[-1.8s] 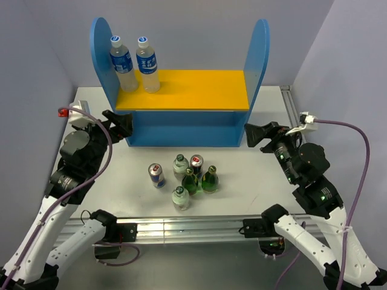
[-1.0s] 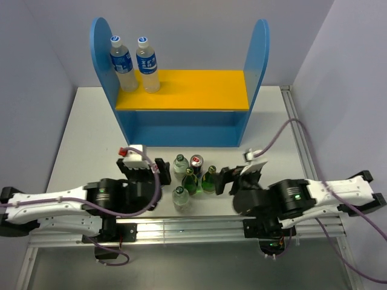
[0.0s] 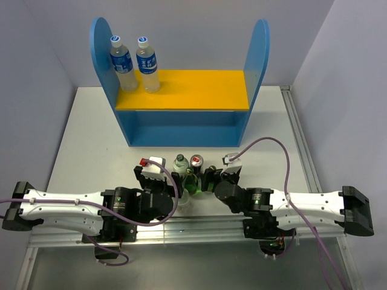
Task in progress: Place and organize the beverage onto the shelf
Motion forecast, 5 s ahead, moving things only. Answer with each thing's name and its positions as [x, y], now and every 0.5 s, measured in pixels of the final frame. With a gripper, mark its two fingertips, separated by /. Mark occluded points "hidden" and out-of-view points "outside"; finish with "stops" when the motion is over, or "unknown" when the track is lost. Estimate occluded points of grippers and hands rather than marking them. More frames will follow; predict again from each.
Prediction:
green glass bottle with yellow label: [210, 181] [209, 180] [215, 160] [219, 115] [223, 86] [225, 80] stops
robot's left gripper: [158, 172]/[181, 176] [157, 172]/[180, 176] [155, 171]/[178, 175] [153, 170]/[176, 173] [146, 169]/[169, 171] [144, 169]/[167, 172] [145, 170]/[168, 172] [144, 168]/[167, 171] [141, 166]/[164, 167] stops
robot's right gripper: [201, 174]/[221, 170] [206, 166]/[215, 165] [214, 148]/[224, 147] [225, 91]/[237, 91] [220, 64]/[229, 64] [225, 58]/[234, 59] [217, 67]/[242, 70] [224, 86]/[249, 88] [183, 176]/[202, 164] [176, 176]/[196, 166] [182, 170]/[192, 166]

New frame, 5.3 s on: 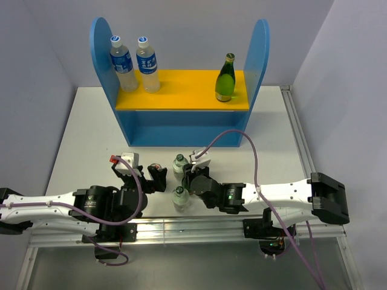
green glass bottle with red label: [190, 182] [193, 164] [197, 133] [199, 89] [204, 79] stops
robot's left gripper: [142, 166]/[165, 168] [138, 166]/[161, 168] [134, 164]/[157, 165] [130, 164]/[152, 165] [131, 165]/[154, 166] [131, 165]/[154, 166] [131, 164]/[154, 166] [144, 163]/[167, 168] [152, 160]/[174, 166] stops
robot's right gripper: [184, 167]/[191, 164] [190, 163]/[197, 160] [193, 104]/[202, 101] [190, 62]/[199, 60] [199, 55]/[207, 54] [189, 55]/[215, 53] [193, 73]/[220, 70] [192, 162]/[213, 156] [190, 171]/[212, 167] [189, 168]/[209, 166] [194, 161]/[207, 160]

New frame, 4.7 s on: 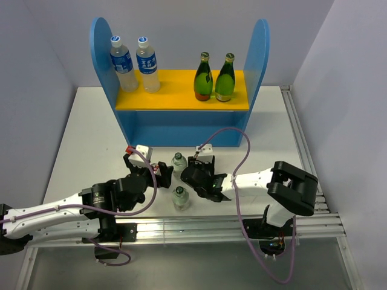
robot's left gripper: [150, 161]/[172, 166] [149, 161]/[172, 166] [150, 161]/[172, 167] [150, 161]/[173, 167] [150, 161]/[173, 167] [151, 161]/[173, 167] [148, 157]/[171, 162] [137, 148]/[161, 151] [130, 150]/[154, 151] [122, 150]/[146, 150] [115, 152]/[141, 152]
robot's right gripper: [193, 163]/[205, 163] [201, 152]/[213, 153] [213, 131]/[225, 134] [215, 124]/[227, 129] [212, 124]/[230, 130] [210, 124]/[229, 129] [194, 150]/[216, 150] [158, 185]/[180, 174] [145, 178]/[166, 169] [140, 175]/[161, 167] [143, 176]/[157, 171]

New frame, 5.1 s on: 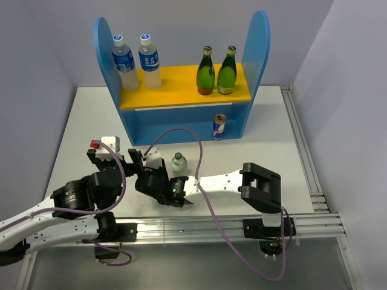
blue and silver can: [219, 127] [219, 127] [219, 127] [219, 127] hidden hidden hidden hidden hidden hidden [224, 121]
blue and silver can: hidden hidden [198, 142] [209, 145] hidden [210, 126] hidden hidden hidden [212, 121] [212, 121]
robot's left gripper: [115, 152]/[141, 152] [121, 149]/[145, 148] [128, 150]/[151, 151] [130, 151]/[153, 152] [130, 151]/[153, 152] [130, 151]/[153, 152] [129, 151]/[153, 152] [129, 151]/[153, 153] [128, 151]/[152, 153] [129, 151]/[153, 153] [156, 155]/[178, 161]
robot's right gripper: [143, 175]/[156, 171] [151, 174]/[164, 167] [198, 137]/[214, 135] [201, 142]/[215, 141] [205, 128]/[218, 129] [207, 119]/[219, 120] [208, 115]/[220, 117] [207, 113]/[220, 115] [205, 113]/[220, 116] [198, 123]/[219, 125] [218, 134]/[239, 137]

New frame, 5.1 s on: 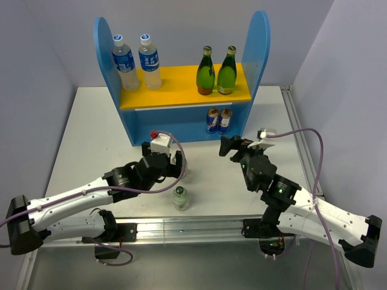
clear glass bottle with green cap: [180, 166] [180, 166] [180, 166] [180, 166] [180, 165] [174, 162] [162, 150] [150, 133] [148, 128] stops
robot's left gripper: [161, 156]/[182, 162] [169, 155]/[190, 161] [172, 150]/[191, 155] [172, 154]/[188, 157] [176, 152]/[182, 153] [173, 151]/[179, 152] [157, 137]/[163, 137] [145, 123]/[151, 123] [144, 116]/[149, 116] [130, 114]/[149, 110] [130, 118]/[150, 115]
robot's right gripper: [222, 136]/[243, 139] [227, 141]/[248, 144] [228, 141]/[249, 145] [229, 142]/[250, 145] [229, 142]/[250, 145] [229, 142]/[250, 145] [229, 142]/[250, 146] stops

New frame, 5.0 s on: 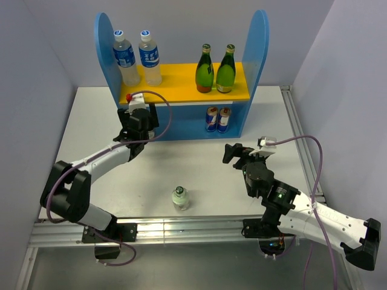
clear glass bottle with green cap: [181, 198] [181, 198] [181, 198] hidden hidden [181, 198] [181, 198] [180, 191] [170, 162] [167, 134] hidden
robot's left gripper: [130, 118]/[150, 115] [135, 116]/[155, 113] [160, 155]/[177, 162] [175, 184]/[190, 195] [173, 186]/[189, 192] [176, 181]/[187, 184] [175, 182]/[183, 184] [178, 175]/[184, 177] [168, 143]/[174, 144] [165, 119]/[171, 119] [166, 113]/[172, 113]

